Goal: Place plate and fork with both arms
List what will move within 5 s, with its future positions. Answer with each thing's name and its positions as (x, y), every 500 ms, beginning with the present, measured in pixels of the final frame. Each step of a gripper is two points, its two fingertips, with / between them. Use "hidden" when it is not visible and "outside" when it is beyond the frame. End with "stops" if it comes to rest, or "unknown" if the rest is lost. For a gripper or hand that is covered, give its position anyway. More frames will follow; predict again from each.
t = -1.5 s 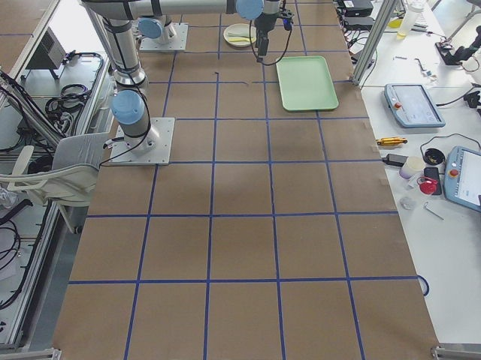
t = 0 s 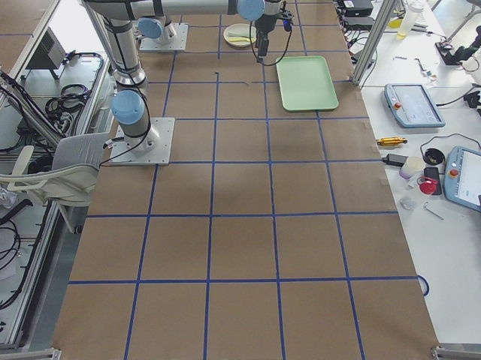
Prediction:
white round plate: (240, 34) (240, 34) (240, 34) (240, 34) (240, 34) (240, 34) (240, 34) (240, 34) (245, 28) (262, 28) (287, 43)
yellow plastic fork: (240, 39) (240, 39) (240, 39) (240, 39) (240, 39) (240, 39) (240, 39) (240, 38) (246, 32) (262, 33) (288, 47)
pale green spoon: (239, 34) (239, 34) (239, 34) (239, 34) (239, 34) (239, 34) (239, 34) (239, 34) (244, 27) (261, 28) (285, 42)
robot's left gripper: outside/(250, 3) outside/(251, 2) outside outside outside/(247, 7) (242, 14)/(242, 19) (240, 19)/(240, 23) (239, 23)/(239, 24) (243, 18)/(243, 18) (255, 8)/(256, 8) (278, 23)/(278, 23)

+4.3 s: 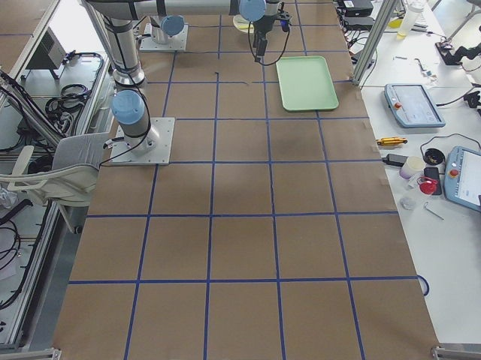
white round plate: (250, 22) (275, 36) (299, 50) (301, 63) (303, 77) stops
yellow plastic fork: (250, 25) (276, 40) (299, 55) (302, 68) (304, 82) stops
pale green spoon: (249, 21) (273, 35) (296, 50) (298, 63) (300, 76) stops
robot's left gripper: (248, 10)/(248, 11) (268, 13)/(268, 14) (289, 37)/(289, 37) (297, 57)/(297, 57) (295, 65)/(295, 65) (293, 65)/(296, 68) (287, 49)/(294, 54) (274, 19)/(277, 28) (266, 2)/(267, 11) outside/(262, 9) (259, 1)/(261, 10)
robot's right gripper: (255, 48)/(256, 61) (255, 48)/(256, 61) (255, 48)/(256, 62) (255, 48)/(256, 62) (255, 48)/(256, 62) (256, 48)/(258, 62) (279, 53)/(281, 67) (294, 61)/(297, 74) (296, 72)/(298, 82) (300, 77)/(302, 84) (303, 79)/(305, 86)

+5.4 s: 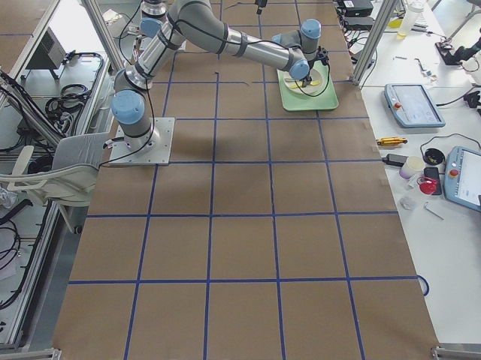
yellow plastic fork: (304, 83) (304, 83) (304, 83) (307, 82) (313, 79) (316, 93) (315, 98) (312, 101) stops
robot's left gripper: (257, 3)/(259, 12) (257, 4)/(259, 13) (257, 4)/(258, 13) (257, 4)/(258, 13) (257, 4)/(259, 13) (257, 5)/(258, 14) (256, 6)/(258, 14) (256, 6)/(258, 15) (262, 4)/(264, 13) (267, 3)/(270, 12) outside/(263, 7)
robot's right gripper: (302, 80)/(304, 86) (300, 82)/(302, 88) (300, 84)/(301, 87) (302, 81)/(303, 84) (306, 78)/(307, 81) (311, 94)/(312, 97) (308, 100)/(309, 103) (305, 95)/(306, 103) (289, 77)/(292, 92) (274, 56)/(277, 70) (263, 44)/(264, 59)

